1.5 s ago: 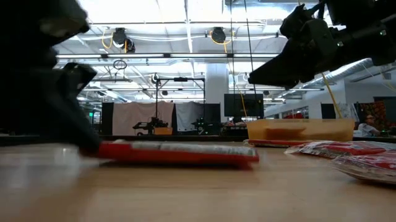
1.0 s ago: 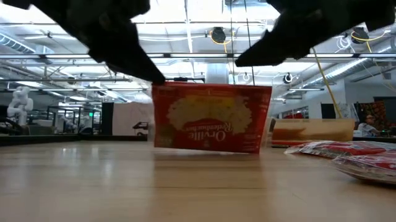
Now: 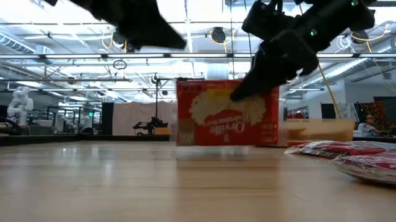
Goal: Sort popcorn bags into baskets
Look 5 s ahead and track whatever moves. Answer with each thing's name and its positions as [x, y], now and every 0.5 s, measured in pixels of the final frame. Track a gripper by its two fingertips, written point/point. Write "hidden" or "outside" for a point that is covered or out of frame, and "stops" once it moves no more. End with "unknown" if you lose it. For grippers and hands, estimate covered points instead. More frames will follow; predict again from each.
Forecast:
red popcorn bag: [228, 112] [222, 104] [215, 96] [188, 61] [172, 27] [162, 4] [169, 3] [215, 24] [262, 62] [280, 78] [297, 94]
robot's left gripper: [185, 50]/[186, 48] [197, 66]/[200, 54] [205, 86]/[205, 85] [175, 55]/[175, 54] [157, 17]/[157, 16] outside outside [159, 39]/[165, 26] [162, 49]/[167, 36] [162, 57]/[166, 47] [163, 54]/[165, 43]
robot's right gripper: [230, 98]/[230, 98] [222, 83]/[222, 83] [219, 81]/[219, 81] [226, 38]/[229, 42] [206, 23]/[210, 33] [179, 1]/[180, 13] outside [227, 20]/[227, 20] [270, 63]/[270, 63] [299, 93]/[299, 93] [303, 94]/[304, 95]

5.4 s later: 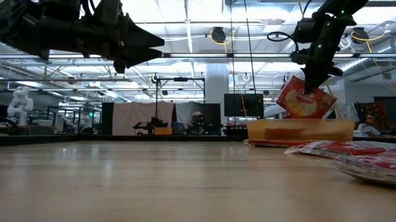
red popcorn bag: [286, 143] [286, 143] [286, 143] [286, 143] [286, 143] [286, 143] [286, 143] [283, 143] [265, 146] [266, 141] [268, 136]
robot's left gripper: [163, 53]/[165, 42] [162, 51]/[164, 41] [162, 51]/[164, 41] [162, 52]/[164, 42] [162, 49]/[162, 39] [162, 53]/[163, 44] [174, 66]/[178, 59] [193, 76]/[197, 71] [188, 95]/[191, 93] [202, 108]/[205, 107] [211, 142]/[216, 149]
robot's right gripper: [307, 95]/[307, 95] [312, 97]/[313, 97] [315, 104]/[320, 103] [303, 113]/[306, 113] [323, 128]/[324, 127] [315, 122]/[317, 122] [283, 106]/[285, 106] [284, 145]/[284, 145] [256, 135]/[257, 136] [248, 93]/[248, 94] [252, 83]/[252, 84]

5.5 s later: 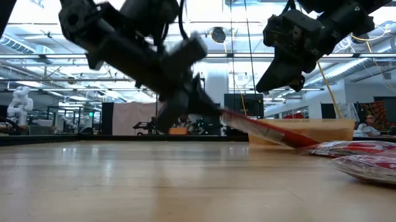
red popcorn bag: [270, 131] [249, 107] [232, 96] [220, 90] [218, 94] [219, 99] [214, 92] [216, 83] [222, 54] [224, 46] [236, 57]
robot's left gripper: [220, 116]/[220, 116] [223, 62]/[223, 62] [225, 42]/[225, 43] [226, 39]/[226, 39] [193, 63]/[195, 67] [199, 84]/[206, 77] [219, 79]/[222, 70] [218, 75]/[219, 74] [220, 44]/[220, 43] [222, 32]/[222, 31] [216, 55]/[219, 42]
robot's right gripper: [257, 89]/[258, 90] [253, 88]/[251, 95] [253, 68]/[245, 81] [250, 70]/[249, 71] [249, 76]/[249, 77] [240, 74]/[240, 74] [236, 66]/[236, 66] [241, 62]/[241, 67] [242, 51]/[242, 59] [235, 44]/[235, 47] [243, 53]/[243, 54]

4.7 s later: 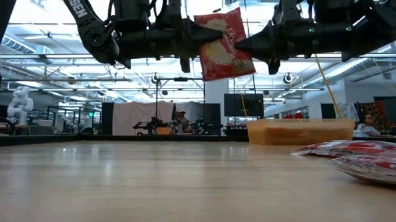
red popcorn bag: [224, 44] [244, 66] [264, 87] [269, 109] [272, 116] hidden hidden hidden hidden hidden hidden
robot's left gripper: [222, 35]/[222, 32] [208, 76]/[214, 62] [216, 66]/[219, 52] [219, 56]/[220, 40] [219, 56]/[220, 40] [218, 58]/[220, 43] [218, 58]/[220, 43] [215, 65]/[219, 52] [232, 96]/[238, 91] [287, 128]/[302, 137] [294, 140]/[301, 141]
robot's right gripper: [234, 48]/[234, 49] [256, 61]/[256, 61] [270, 82]/[271, 82] [271, 102]/[272, 102] [278, 109]/[282, 112] [276, 109]/[281, 111] [286, 127]/[287, 127] [270, 99]/[270, 99] [281, 96]/[281, 96] [309, 102]/[309, 103] [330, 108]/[330, 109]

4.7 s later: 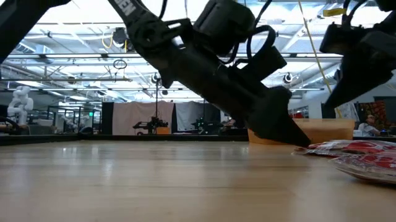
red popcorn bag: [348, 149] [350, 149] [348, 148] [344, 147] [333, 142] [319, 130] [305, 117] [298, 112] [296, 98] [276, 56] [249, 12]
robot's left gripper: [291, 134]/[305, 140] [294, 139]/[301, 141] [288, 146]/[297, 150] [276, 158]/[280, 161] [273, 140]/[273, 140] [266, 97]/[266, 97] [268, 92]/[268, 92] [271, 87]/[271, 87] [265, 60]/[267, 55] [238, 65]/[240, 60] [227, 56]/[230, 47]
robot's right gripper: [325, 108]/[324, 109] [346, 119]/[346, 119] [333, 153]/[333, 153] [316, 123]/[316, 124] [318, 83]/[317, 84] [321, 81]/[318, 83] [323, 108]/[314, 103] [296, 107]/[296, 102] [295, 79]/[295, 79] [290, 36]/[290, 37] outside

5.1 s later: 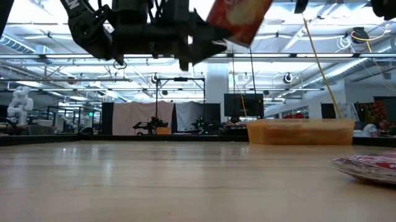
red popcorn bag: [241, 6] [228, 12] [223, 43] [188, 99] [184, 110] [183, 112] [183, 111] [195, 107] [228, 98] [265, 87] [294, 87]
robot's left gripper: [227, 48]/[231, 36] [225, 4]/outside [203, 51]/[203, 50] [165, 101]/[164, 100] [163, 107]/[162, 107] [161, 111]/[161, 110] [162, 109]/[162, 109] [164, 109]/[163, 108] [163, 104]/[169, 102] [179, 88]/[183, 83] [193, 59]/[195, 53]
robot's right gripper: outside outside [253, 23]/[255, 28] [244, 54]/[248, 64] [216, 74]/[220, 80] [206, 71]/[212, 78] [201, 95]/[205, 100] [203, 102]/[204, 103] [243, 85]/[243, 86] [283, 67]/[283, 67] [302, 81]/[303, 81]

